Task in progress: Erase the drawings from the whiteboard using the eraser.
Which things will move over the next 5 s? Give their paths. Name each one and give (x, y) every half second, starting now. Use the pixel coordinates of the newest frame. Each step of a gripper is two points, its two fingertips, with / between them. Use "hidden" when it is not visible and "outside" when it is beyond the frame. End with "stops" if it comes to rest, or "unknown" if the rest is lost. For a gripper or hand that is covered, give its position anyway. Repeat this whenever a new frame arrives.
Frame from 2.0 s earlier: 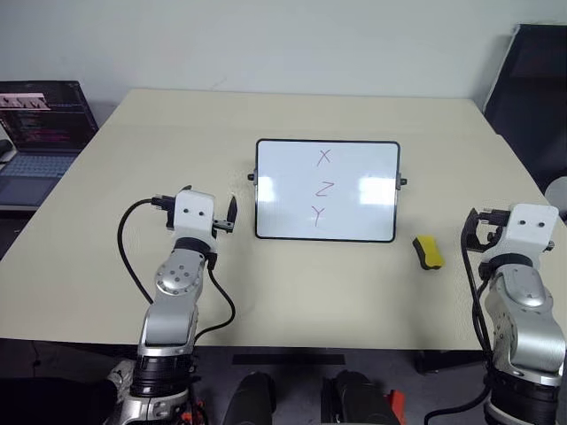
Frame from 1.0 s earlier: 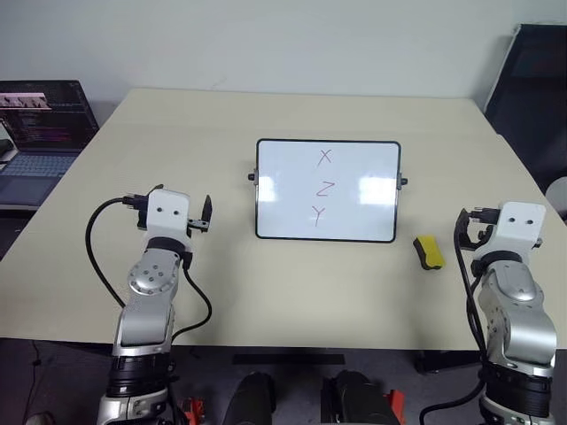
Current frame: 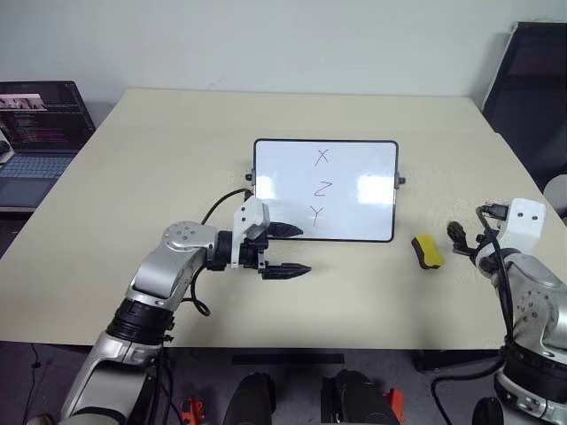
yellow and black eraser: (428, 252) (428, 252) (428, 252) (426, 252) (429, 251) (427, 240) (402, 188) (374, 153) (341, 150) (335, 154) (324, 158)
left gripper: (303, 232)/(312, 268) (303, 231)/(310, 270) (303, 234)/(309, 273) (301, 234)/(308, 273) (301, 233)/(308, 272) (301, 225)/(310, 263) (288, 202)/(309, 233) (267, 187)/(296, 211) (265, 191)/(295, 212) (264, 186)/(295, 207) (260, 180)/(292, 200)
right gripper: (452, 224)/(496, 216) (426, 238)/(466, 226) (410, 255)/(449, 241) (409, 249)/(446, 241) (416, 247)/(441, 243) (415, 237)/(435, 233) (391, 186)/(410, 178) (363, 153)/(381, 145) (331, 152)/(348, 143) (326, 157)/(343, 147) (315, 160)/(332, 151)

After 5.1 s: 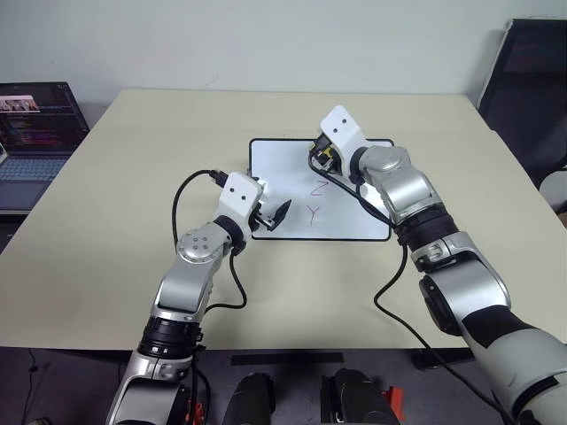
yellow and black eraser: (321, 158) (323, 161) (328, 163) (325, 165) (316, 172) (323, 174) (359, 180) (392, 193) (370, 191) (345, 182) (333, 186)
left gripper: (260, 179)/(291, 199) (257, 174)/(290, 195) (256, 171)/(290, 192) (255, 172)/(289, 193) (253, 172)/(287, 193) (257, 172)/(290, 193) (264, 185)/(297, 206) (267, 202)/(300, 221) (270, 201)/(303, 220) (273, 199)/(306, 220) (268, 197)/(302, 218)
right gripper: (312, 161)/(329, 151) (314, 164)/(331, 154) (319, 166)/(336, 156) (316, 168)/(333, 158) (307, 175)/(324, 165) (313, 176)/(331, 166) (348, 178)/(367, 171) (381, 188)/(401, 184) (359, 188)/(378, 182) (336, 183)/(353, 174) (325, 189)/(341, 179)

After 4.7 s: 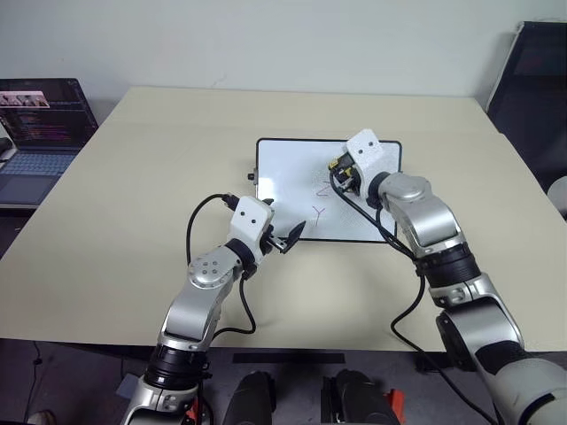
yellow and black eraser: (340, 176) (329, 192) (327, 196) (335, 186) (333, 193) (319, 199) (313, 199) (334, 202) (340, 202) (327, 198) (314, 194)
left gripper: (274, 199)/(307, 220) (265, 196)/(299, 216) stops
right gripper: (331, 179)/(348, 169) (321, 195)/(337, 185) (319, 200)/(335, 189) (327, 189)/(343, 179) (324, 196)/(341, 186) (311, 202)/(327, 192) (305, 203)/(321, 192) (326, 206)/(342, 195) (332, 206)/(348, 195) (319, 202)/(335, 191) (306, 198)/(322, 187)

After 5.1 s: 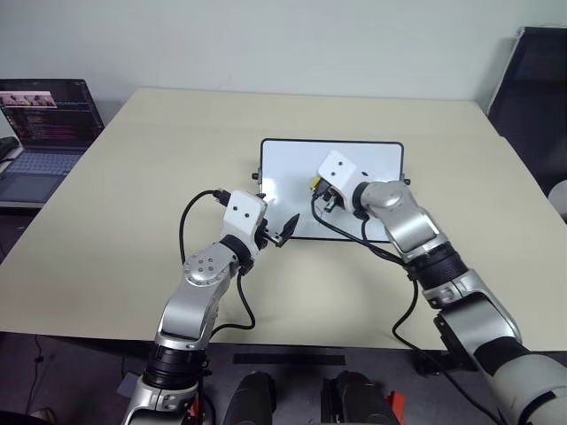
yellow and black eraser: (322, 192) (340, 198) (330, 197) (316, 198) (315, 197) (316, 196) (327, 187) (345, 187) (360, 199) (371, 208) (350, 201)
left gripper: (266, 194)/(299, 213) (267, 191)/(301, 210) (266, 193)/(300, 213) (263, 195)/(297, 214) (263, 194)/(297, 213) (264, 192)/(298, 210) (266, 189)/(300, 208) (268, 191)/(302, 210) (263, 206)/(296, 225) (259, 217)/(291, 237) (260, 214)/(294, 233)
right gripper: (315, 196)/(330, 185) (332, 202)/(348, 191) (322, 201)/(338, 190) (308, 202)/(324, 191) (307, 201)/(323, 190) (308, 199)/(324, 189) (319, 190)/(335, 180) (335, 189)/(353, 179) (349, 197)/(367, 190) (360, 205)/(379, 199) (340, 201)/(358, 193)

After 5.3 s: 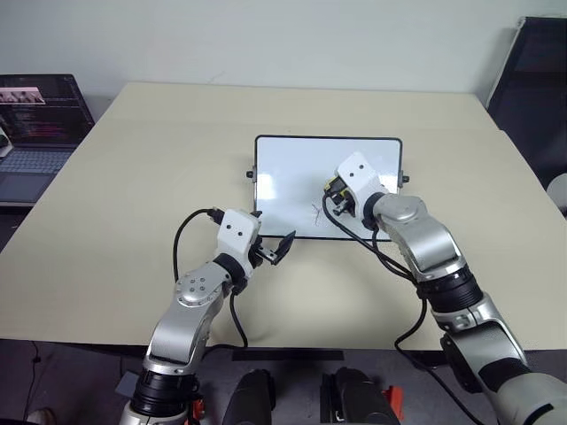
yellow and black eraser: (337, 197) (328, 206) (322, 218) (324, 229) (326, 216) (318, 220) (321, 213) (326, 210) (317, 237) (323, 237) (324, 231)
left gripper: (261, 212)/(296, 230) (259, 211)/(293, 229) (257, 209)/(291, 227) (260, 205)/(294, 224) (263, 202)/(296, 221) (261, 201)/(295, 219) stops
right gripper: (328, 199)/(345, 189) (319, 209)/(336, 199) (313, 220)/(330, 211) (316, 231)/(332, 222) (317, 218)/(334, 208) (311, 223)/(326, 213) (313, 217)/(329, 206) (317, 214)/(334, 203) (310, 241)/(325, 229) (316, 241)/(331, 230) (317, 235)/(332, 224)

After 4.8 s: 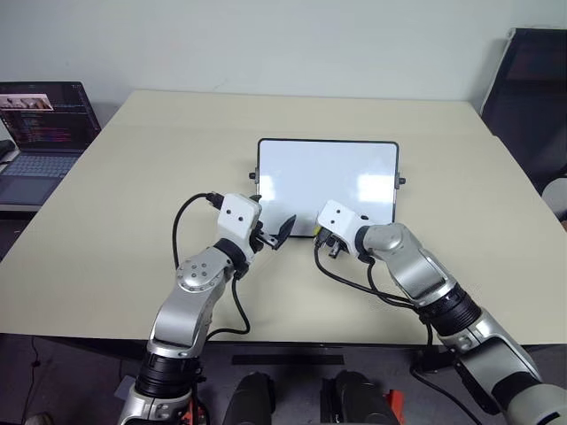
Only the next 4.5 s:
yellow and black eraser: (327, 237) (319, 221) (335, 226) (315, 222) (337, 231) (364, 221) (391, 207) (418, 213) (432, 237) (432, 252)
left gripper: (261, 196)/(296, 214) (260, 198)/(295, 216) (259, 198)/(293, 217) (259, 197)/(293, 215) (259, 196)/(293, 214) (275, 192)/(307, 216) (294, 190)/(323, 218) (324, 205)/(344, 241) (358, 234)/(366, 277) (368, 244)/(372, 290)
right gripper: (320, 242)/(335, 230) (312, 226)/(327, 214) (327, 230)/(342, 219) (307, 227)/(322, 215) (330, 236)/(344, 224) (355, 223)/(371, 213) (379, 205)/(398, 197) (405, 208)/(426, 203) (419, 232)/(441, 227) (420, 248)/(441, 244)

